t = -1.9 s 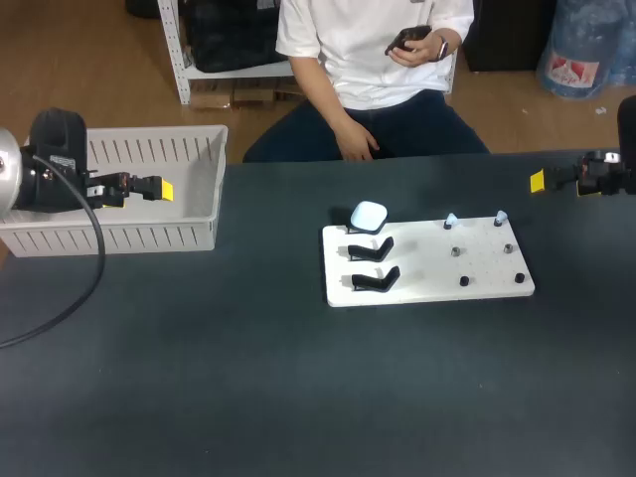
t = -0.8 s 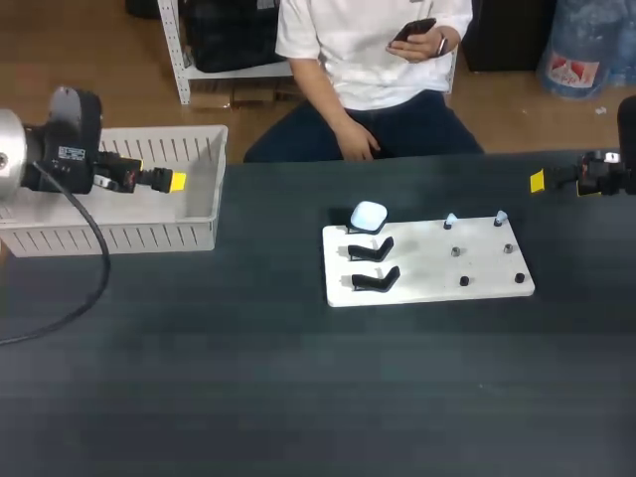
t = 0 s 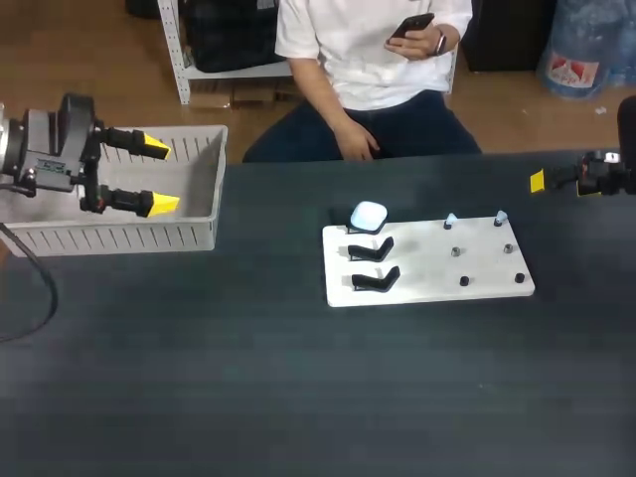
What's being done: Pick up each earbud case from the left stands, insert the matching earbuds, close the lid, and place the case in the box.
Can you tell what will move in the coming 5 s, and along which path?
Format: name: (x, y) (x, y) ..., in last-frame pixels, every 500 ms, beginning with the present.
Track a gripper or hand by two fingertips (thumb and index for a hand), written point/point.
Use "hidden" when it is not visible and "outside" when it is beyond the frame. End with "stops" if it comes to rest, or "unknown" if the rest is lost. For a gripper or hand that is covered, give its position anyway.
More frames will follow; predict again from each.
hand on the left: (379, 149)/(372, 161) (379, 149)/(372, 161) (379, 149)/(372, 161) (379, 149)/(372, 161) (379, 149)/(372, 161) (379, 149)/(372, 161) (379, 149)/(372, 161) (379, 149)/(372, 161) (379, 149)/(372, 161) (379, 149)/(372, 161) (367, 125)/(365, 140)
robot's left gripper: (168, 154)/(176, 200) (169, 154)/(172, 199) (217, 166)/(219, 211) (278, 181)/(281, 224) (324, 191)/(328, 232) (331, 195)/(336, 236) (345, 193)/(354, 231) (355, 195)/(363, 231) (363, 200)/(370, 232) (368, 206)/(373, 234) (372, 212)/(375, 231)

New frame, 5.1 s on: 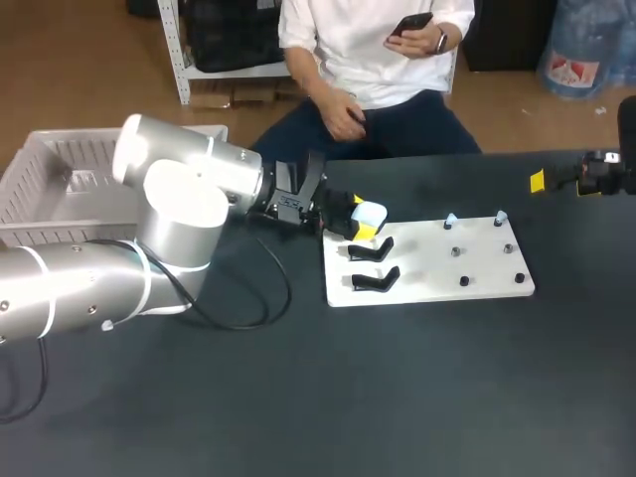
light blue earbud case: (369, 216) (369, 216) (369, 216) (368, 211) (367, 205) (370, 186) (393, 172) (409, 171) (418, 175) (420, 181) (421, 181)
black smartphone: (410, 26) (405, 18) (402, 15) (401, 14) (399, 14) (400, 15) (391, 18) (369, 18) (361, 18) (362, 18) (363, 13)
hand on the right: (402, 33)/(389, 39) (397, 25)/(384, 30) (394, 23)/(381, 27) (392, 22)/(380, 27) (391, 22)/(379, 27) (391, 23)/(379, 28) (382, 26)/(371, 31) (378, 16)/(359, 27) (377, 12)/(354, 25) (379, 12)/(356, 24) (380, 8)/(356, 20)
robot's left gripper: (371, 212)/(374, 231) (370, 212)/(373, 230) (370, 212)/(372, 229) (370, 216)/(372, 225) (368, 206)/(369, 216) (367, 186)/(369, 196) (393, 171)/(395, 182) (415, 167)/(416, 179) (420, 176)/(421, 189) (423, 180)/(423, 193) (422, 184)/(422, 197)
robot's right gripper: (536, 187)/(579, 190) (536, 187)/(579, 190) (536, 187)/(579, 190) (536, 187)/(579, 190) (536, 187)/(579, 190) (533, 187)/(576, 190) (471, 198)/(511, 194) (448, 203)/(487, 200) (436, 199)/(473, 197) (435, 195)/(471, 193) (435, 187)/(471, 184)

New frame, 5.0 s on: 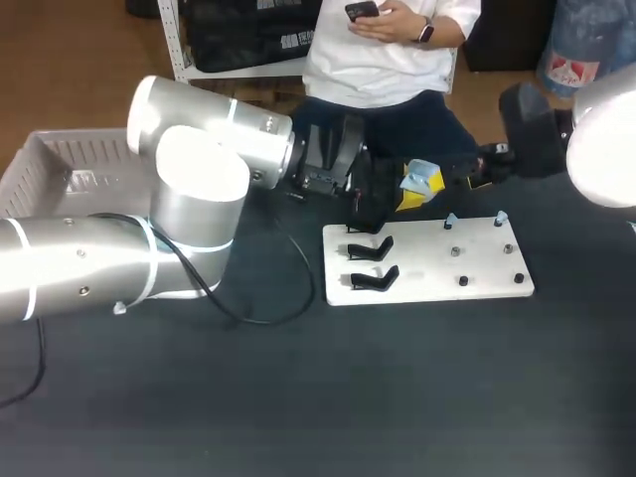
light blue earbud case: (421, 181) (402, 163) (395, 158) stops
black smartphone: (363, 13) (363, 11) (360, 18) (366, 29) (365, 32) (367, 27) (369, 29) (372, 32) stops
hand on the right: (380, 8)/(356, 20) (380, 6)/(356, 18) (376, 13)/(354, 26) (383, 21)/(358, 35) (381, 23)/(357, 38) (383, 19)/(358, 34) (384, 21)/(360, 35) (386, 23)/(363, 38) (385, 24)/(363, 38) (388, 25)/(364, 37) (389, 21)/(365, 37)
robot's left gripper: (422, 184)/(422, 197) (406, 166)/(408, 177) (400, 162)/(402, 173) stops
robot's right gripper: (435, 187)/(471, 184) (452, 186)/(492, 179) (473, 200)/(520, 190) (486, 218)/(537, 204) (485, 229)/(536, 208) (497, 234)/(539, 209) (496, 229)/(526, 210) (499, 226)/(517, 214) (499, 226)/(513, 216) (499, 226)/(513, 218) (502, 225)/(509, 221)

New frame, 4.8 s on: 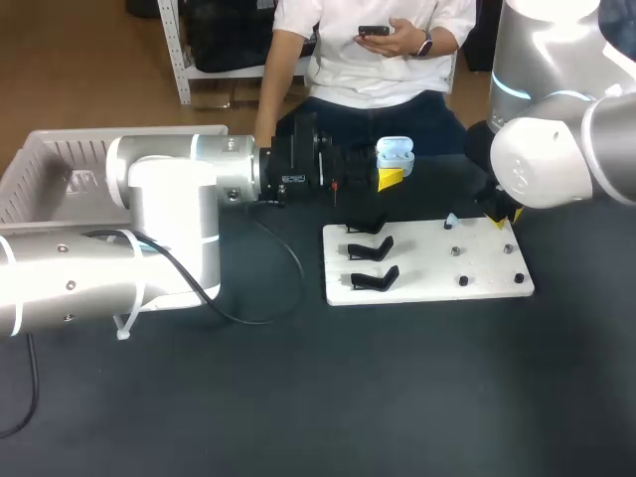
light blue earbud: hidden hidden (494, 186) (492, 183) (483, 178) (473, 174) (463, 170) (437, 152) (407, 143) (400, 142) (402, 145)
robot's right gripper: (500, 226)/(511, 220) (502, 219)/(509, 215) (498, 204)/(506, 200) (485, 188)/(495, 185) (477, 184)/(488, 182) (465, 182)/(476, 183) (458, 182)/(468, 187) (433, 155)/(443, 160) (404, 145)/(414, 150) (396, 145)/(406, 149) (400, 149)/(410, 153)

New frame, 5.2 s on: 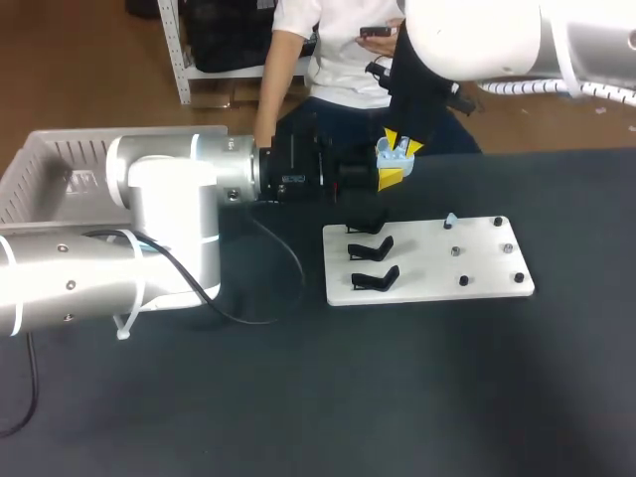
hand on the left: (274, 145)/(264, 158) (274, 145)/(264, 158) (274, 145)/(264, 158) (274, 145)/(264, 158) (274, 145)/(264, 158) (274, 145)/(264, 158) (274, 145)/(264, 158) (274, 145)/(264, 158) (274, 145)/(264, 158) (274, 145)/(264, 158) (309, 143)/(300, 154)
robot's right gripper: (400, 150)/(410, 155) (400, 151)/(410, 156) (401, 153)/(411, 158) (401, 157)/(411, 161) (399, 158)/(414, 164) (393, 153)/(418, 161) (402, 165)/(465, 168) (407, 179)/(473, 177) (446, 188)/(508, 178) (465, 194)/(524, 204) (451, 193)/(503, 215)

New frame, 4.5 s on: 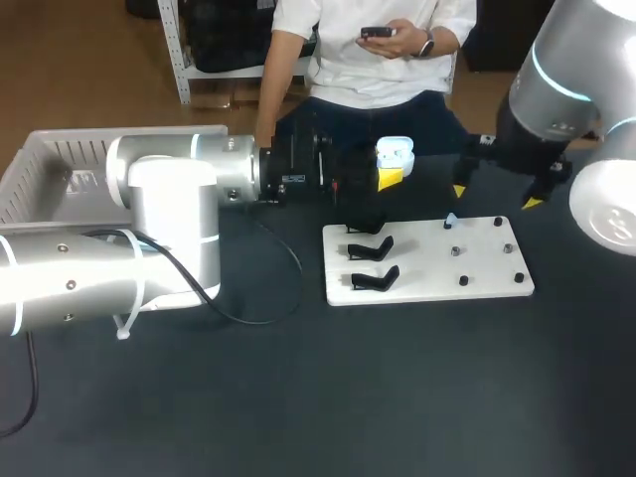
light blue earbud: (451, 220) (451, 220) (451, 220) (451, 220) (451, 220) (451, 220) (451, 220) (451, 220) (451, 220) (453, 217) (465, 216)
black smartphone: (376, 33) (383, 33) (390, 34) (397, 35) (390, 24) (389, 20) (393, 22) (391, 25) (384, 28) stops
hand on the left: (274, 145)/(264, 158) (309, 143)/(300, 154) (344, 140)/(337, 151) (379, 138)/(373, 147) (378, 138)/(373, 146) (375, 138)/(372, 147) (376, 137)/(373, 146) (378, 136)/(374, 145) (381, 136)/(376, 145) (377, 137)/(374, 146) (383, 135)/(378, 145)
hand on the right: (388, 24)/(367, 39) (394, 26)/(373, 40) (400, 27)/(379, 41) (406, 29)/(386, 42) (402, 18)/(379, 31) (404, 15)/(379, 28) (407, 16)/(383, 30) (405, 18)/(382, 33) (396, 21)/(375, 35) stops
robot's right gripper: (465, 194)/(524, 204) (451, 193)/(503, 215) (442, 202)/(491, 228) (445, 211)/(474, 228) (441, 217)/(470, 233) (441, 221)/(462, 233) (443, 223)/(458, 231) (445, 223)/(459, 230) (447, 226)/(455, 230) (449, 221)/(458, 225) (461, 223)/(470, 224)

